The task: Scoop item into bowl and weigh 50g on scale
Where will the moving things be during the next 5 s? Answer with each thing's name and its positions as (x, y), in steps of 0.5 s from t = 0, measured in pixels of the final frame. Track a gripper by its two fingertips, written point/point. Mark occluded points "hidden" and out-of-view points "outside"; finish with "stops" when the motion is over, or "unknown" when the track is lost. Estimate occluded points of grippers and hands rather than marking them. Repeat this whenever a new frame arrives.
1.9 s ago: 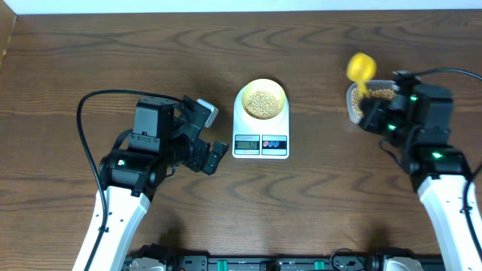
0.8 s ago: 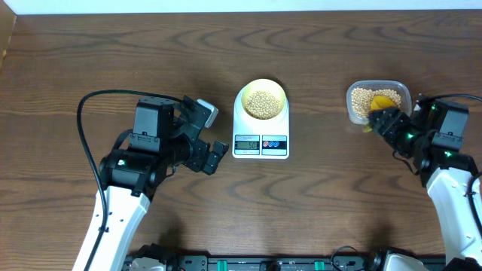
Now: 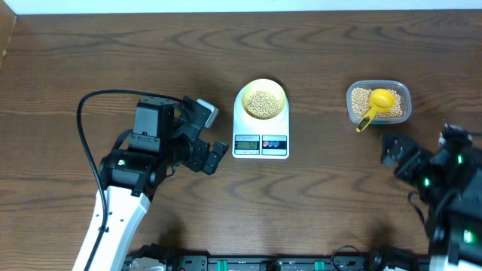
robot's right gripper: (386, 137)/(418, 155) (383, 154)/(417, 171) (378, 164)/(411, 183) (373, 172)/(414, 180) (367, 171)/(412, 167) (357, 157)/(400, 148) (356, 152)/(402, 142) (363, 152)/(407, 149) stops

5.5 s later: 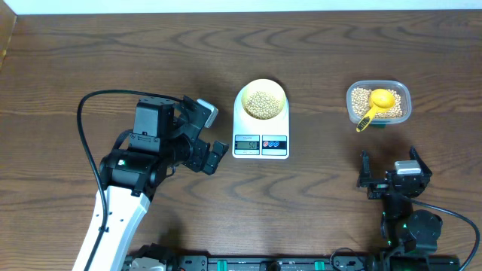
robot's left gripper: (195, 127)/(227, 147) (195, 127)/(226, 147) (195, 127)/(226, 147) (195, 127)/(226, 147) (187, 125)/(222, 148) (157, 119)/(198, 138) (120, 123)/(168, 133) (121, 139)/(170, 147) (121, 137)/(170, 143) (122, 141)/(168, 143) (120, 144)/(164, 142)

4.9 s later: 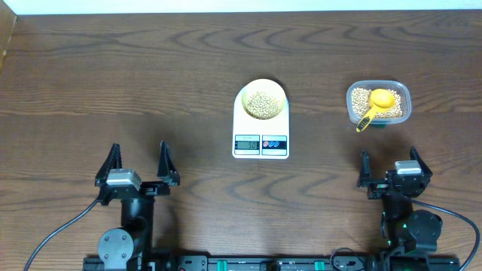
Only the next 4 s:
robot's left gripper: (119, 144)/(164, 142) (123, 146)/(165, 143) (126, 152)/(165, 147) (129, 156)/(167, 151) stops

